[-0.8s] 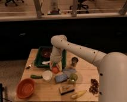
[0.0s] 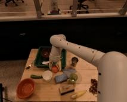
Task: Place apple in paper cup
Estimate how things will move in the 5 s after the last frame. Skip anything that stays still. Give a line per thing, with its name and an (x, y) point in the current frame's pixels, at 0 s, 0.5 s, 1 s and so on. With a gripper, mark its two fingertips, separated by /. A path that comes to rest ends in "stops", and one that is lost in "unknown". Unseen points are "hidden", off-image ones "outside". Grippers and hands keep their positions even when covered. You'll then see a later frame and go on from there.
red apple: (55, 69) (51, 68) (48, 68) (48, 68) (48, 69) (47, 72) (47, 74) (47, 76) stops
robot's right gripper: (52, 70)/(51, 70) (48, 69)/(47, 69) (45, 70)/(44, 70) (45, 71)/(44, 70) (47, 71)/(41, 71) (51, 71)/(36, 69) (51, 71)/(35, 69) (51, 71)/(35, 69) (51, 70)/(35, 69) (52, 70)/(37, 68) (53, 69)/(38, 68)

